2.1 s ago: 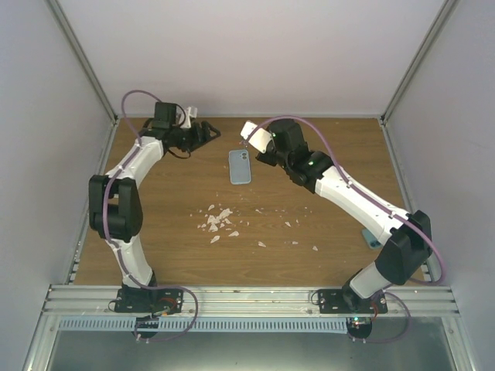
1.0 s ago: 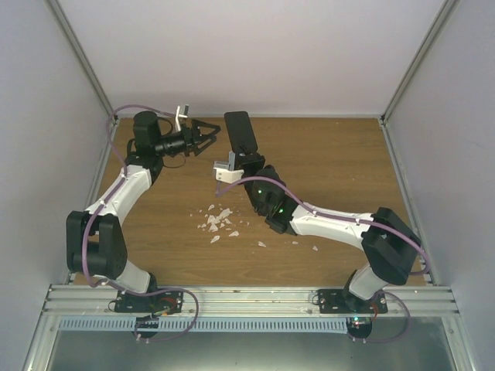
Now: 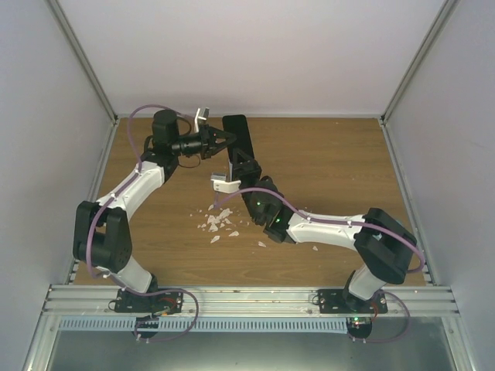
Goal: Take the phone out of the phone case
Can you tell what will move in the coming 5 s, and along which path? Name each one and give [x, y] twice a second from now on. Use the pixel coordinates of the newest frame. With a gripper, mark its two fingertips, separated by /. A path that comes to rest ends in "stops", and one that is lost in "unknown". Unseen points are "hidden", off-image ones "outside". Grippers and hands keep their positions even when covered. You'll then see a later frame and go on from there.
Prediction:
black phone: [238, 139] [233, 142] [233, 148] [242, 154] [248, 155] [250, 155] [259, 157] [264, 161] stops
robot's left gripper: [234, 138]/[235, 137] [230, 138]/[230, 137] [228, 150]/[229, 149] [241, 156]/[241, 155] [247, 156]/[247, 156] [247, 156]/[247, 156] [241, 155]/[246, 150] [226, 149]/[232, 144] [222, 147]/[228, 142] stops
robot's right gripper: [235, 155]/[236, 149] [236, 173]/[241, 149] [254, 183]/[266, 154] [261, 160]/[269, 150] [256, 159]/[258, 157] [256, 158]/[256, 158] [266, 159]/[266, 159] [274, 156]/[274, 156] [272, 164]/[273, 165] [269, 163]/[270, 164] [268, 162]/[272, 165]

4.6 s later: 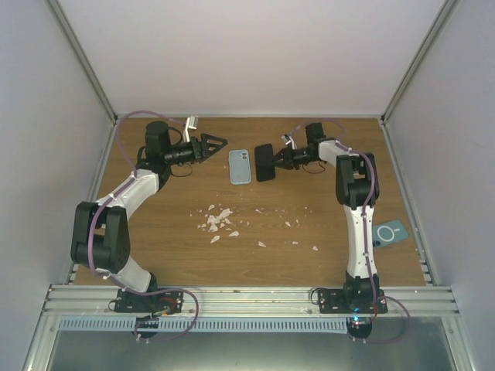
teal phone in clear case: [385, 234] [385, 234] [385, 234] [385, 234] [385, 234] [385, 234] [385, 234] [385, 234] [383, 233] [363, 230] [313, 224]
robot's left gripper: [220, 147]/[226, 142] [219, 148]/[226, 142] [214, 145]/[221, 140] [208, 143]/[217, 138] [207, 146]/[217, 140] stops
robot's right gripper: [269, 162]/[270, 163] [268, 160]/[272, 165] [269, 156]/[280, 161] [291, 152]/[309, 150] [343, 181]/[367, 178] [379, 228]/[405, 214] [397, 241]/[417, 222] [401, 252]/[414, 230] [395, 249]/[406, 229] [374, 240]/[384, 223] [323, 224]/[334, 208]

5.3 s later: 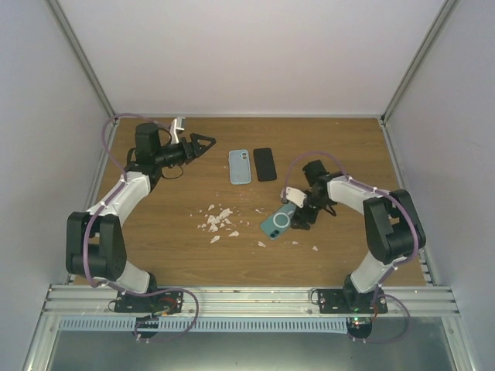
teal phone in clear case: [281, 220] [273, 226] [266, 231] [263, 228] [261, 223] [262, 222] [263, 221] [261, 217] [258, 216] [252, 221] [249, 226]
robot's left gripper: [205, 147]/[214, 141] [200, 147]/[210, 140] [196, 148]/[206, 141] [195, 149]/[205, 142] [195, 150]/[204, 143] [195, 150]/[204, 142] [190, 150]/[205, 146] [192, 150]/[206, 173] [226, 206]/[221, 234] [235, 214]/[228, 234] [233, 219]/[230, 228]
robot's right gripper: [293, 228]/[299, 210] [284, 241]/[284, 215] [277, 241]/[268, 214] [270, 246]/[258, 221] [262, 233]/[257, 210] [263, 232]/[259, 212] [262, 231]/[260, 212] [261, 224]/[261, 209] [256, 220]/[255, 207] [249, 227]/[246, 215] [247, 234]/[242, 220]

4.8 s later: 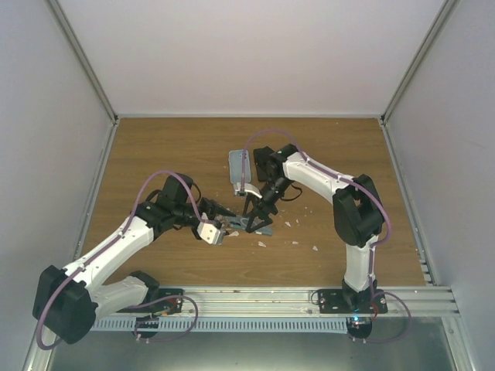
teal phone in clear case: [249, 225] [249, 226] [249, 227] [251, 218] [250, 209] [249, 190] [251, 171] [252, 153] [254, 137] stops
robot's left gripper: [235, 215]/[229, 232] [233, 221]/[232, 223] [233, 221]/[232, 224] [237, 211]/[236, 214] [236, 205]/[235, 208] [223, 167]/[224, 180] [227, 155]/[230, 165] [238, 161]/[240, 168] stops
robot's right gripper: [248, 231]/[244, 218] [248, 233]/[243, 219] [260, 217]/[255, 194] [254, 221]/[253, 207] [253, 213]/[253, 210] [253, 189]/[253, 187] [260, 143]/[260, 141] [259, 138]/[259, 136] stops

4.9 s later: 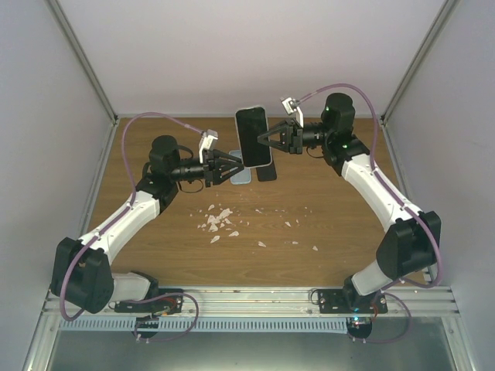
teal phone in clear case: [254, 138] [254, 138] [254, 140] [252, 150] [251, 152] [250, 150] [249, 152] [249, 155] [251, 157] [251, 158] [257, 147]
robot's left gripper: [241, 161]/[243, 166] [241, 162]/[243, 166] [241, 163]/[242, 167] [233, 158]/[236, 161] [229, 162]/[233, 167] [237, 155]/[237, 164] [241, 152]/[242, 154] [242, 155]/[242, 156] [244, 157]/[244, 158] [245, 156]/[245, 158] [241, 153]/[243, 159]
robot's right gripper: [258, 139]/[257, 138] [258, 140]/[257, 139] [259, 142]/[258, 141] [256, 151]/[255, 150] [259, 154]/[258, 153] [256, 150]/[255, 149] [254, 154]/[253, 153] [254, 152]/[253, 148] [249, 161]/[249, 158] [249, 158]/[250, 156] [255, 148]/[255, 147]

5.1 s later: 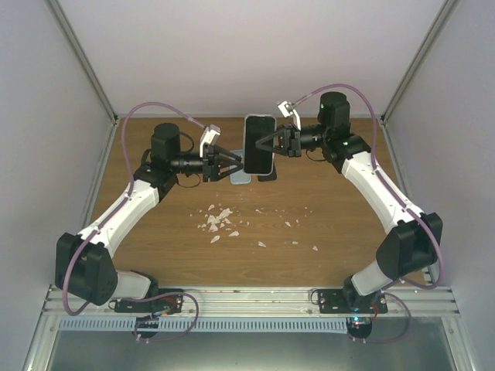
teal phone in clear case: [259, 145] [260, 143] [260, 144] [259, 146] [253, 151] [251, 153] [250, 150] [244, 144] [236, 143] [233, 147] [231, 149]
robot's left gripper: [240, 160]/[242, 166] [242, 163]/[243, 170] [241, 162]/[244, 167] [242, 162]/[244, 167] [244, 161]/[246, 165] [246, 161]/[246, 166] [246, 162]/[246, 162] [237, 156]/[238, 156] [233, 155]/[234, 155] stops
robot's right gripper: [257, 144]/[256, 143] [258, 142]/[257, 142] [259, 143]/[258, 142] [256, 145]/[256, 144] [250, 153]/[249, 152] [248, 156]/[247, 155] [249, 151]/[249, 150] [261, 134]/[264, 126] [247, 150]/[257, 133] [233, 171]/[240, 152] [234, 165]/[240, 149]

